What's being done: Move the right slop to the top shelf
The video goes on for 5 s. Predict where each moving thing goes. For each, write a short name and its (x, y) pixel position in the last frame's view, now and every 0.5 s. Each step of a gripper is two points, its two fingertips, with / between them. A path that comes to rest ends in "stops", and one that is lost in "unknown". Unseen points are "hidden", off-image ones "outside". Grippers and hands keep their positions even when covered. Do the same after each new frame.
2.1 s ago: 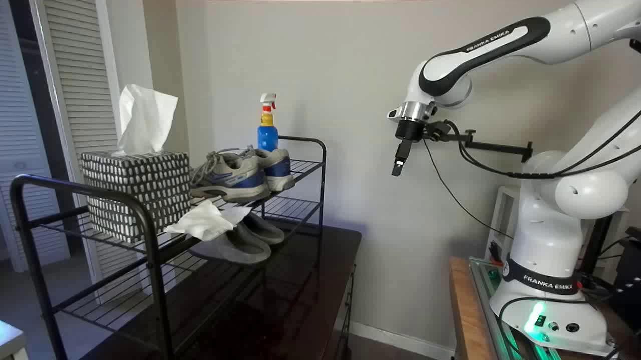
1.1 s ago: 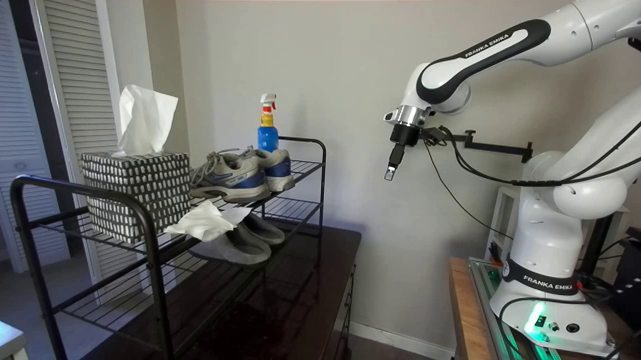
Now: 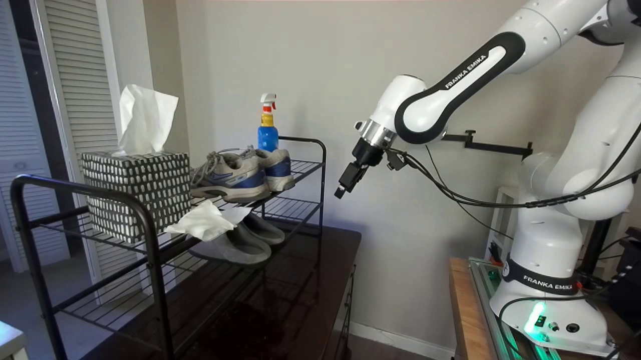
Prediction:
gripper: (347, 191)/(337, 196) (343, 201)/(337, 208) (333, 201)/(323, 211) (322, 200)/(313, 214) (315, 204)/(304, 217) (315, 217)/(303, 232) (316, 218)/(304, 233) (316, 219)/(304, 231) (310, 225)/(298, 236) (309, 226)/(296, 236) (300, 225)/(286, 235)

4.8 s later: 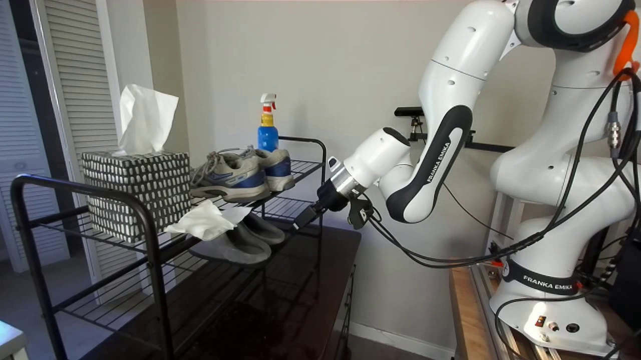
grey slipper: (253, 225) (253, 225) (253, 225) (250, 225) (254, 225) (267, 225) (278, 228) (288, 230) (302, 226) (321, 213) (344, 201)
gripper: (305, 224)/(291, 233) (292, 228)/(277, 240) (281, 231)/(264, 245) (275, 236)/(262, 247) (270, 238)/(262, 244) (290, 240)/(289, 240) (295, 239)/(295, 239) (313, 247)/(312, 248) (330, 234)/(329, 235) (334, 206)/(334, 206) (359, 192)/(358, 192)

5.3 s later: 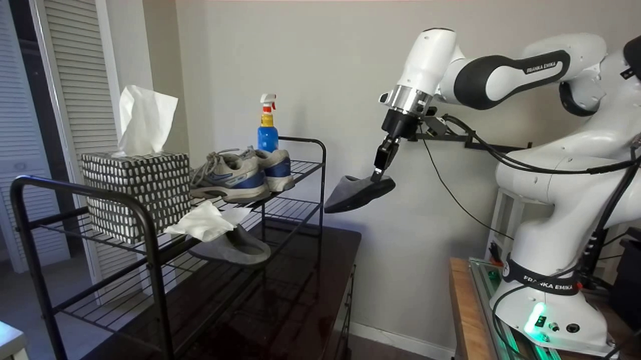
grey slipper: (358, 194) (361, 185) (364, 176) (346, 151) (318, 144) (296, 149) (287, 153) (284, 162) (277, 163) stops
gripper: (374, 181)/(373, 181) (385, 172)/(385, 173) (380, 166)/(379, 167) (361, 148)/(360, 148) (334, 141)/(334, 142) (308, 151)/(308, 151) (300, 152)/(299, 153) (298, 170)/(297, 171) (290, 169)/(289, 170) (286, 167)/(285, 168) (289, 167)/(282, 176)

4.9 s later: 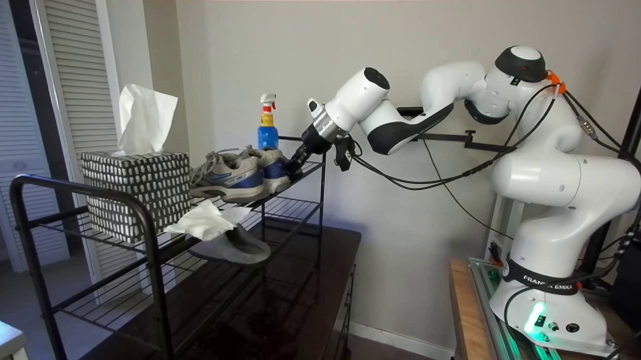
gripper: (287, 168)/(282, 175) (305, 160)/(292, 169) (317, 169)/(301, 173) (323, 182)/(309, 187) (331, 198)/(326, 206) (328, 196)/(328, 207) (330, 191)/(342, 203) (322, 168)/(333, 180) (319, 163)/(329, 175) (311, 155)/(327, 169) (303, 158)/(321, 173)

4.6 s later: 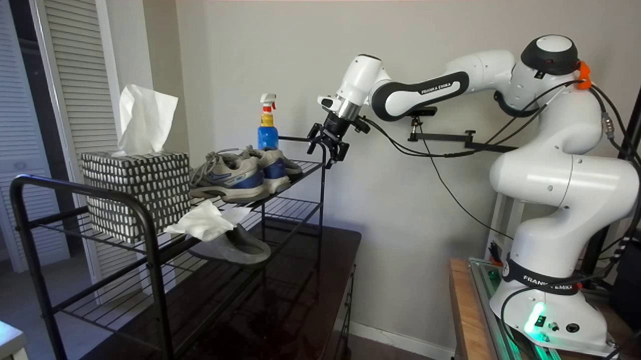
gripper: (310, 155)/(326, 169) (301, 160)/(319, 175) (297, 166)/(315, 180) (296, 173)/(316, 186) (294, 175)/(312, 186) (295, 179)/(303, 184) (294, 181)/(307, 189) (298, 185)/(300, 187) stops

